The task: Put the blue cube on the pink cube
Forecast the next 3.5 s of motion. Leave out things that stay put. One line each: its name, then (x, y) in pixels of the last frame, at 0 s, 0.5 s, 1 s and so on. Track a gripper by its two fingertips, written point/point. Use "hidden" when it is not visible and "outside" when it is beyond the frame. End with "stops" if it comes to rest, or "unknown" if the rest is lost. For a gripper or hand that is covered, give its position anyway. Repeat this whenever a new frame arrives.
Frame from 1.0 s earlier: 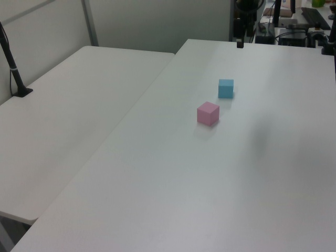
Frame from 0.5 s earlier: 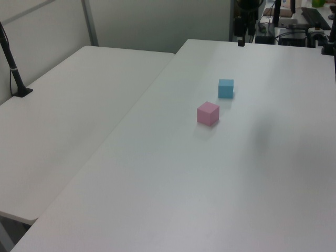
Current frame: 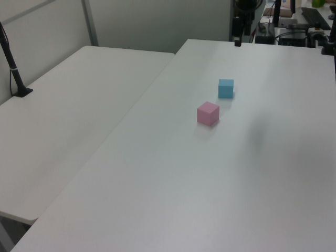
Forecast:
blue cube: (226, 89) (226, 89) (226, 89) (226, 89) (218, 82) (206, 93) (206, 100) (208, 102)
gripper: (247, 36)/(238, 47) (237, 46)/(233, 56) (233, 72)/(230, 83) (231, 82)/(228, 93) (223, 79)/(221, 86) (210, 91)/(207, 98) (211, 96)/(208, 104) (215, 86)/(210, 99)

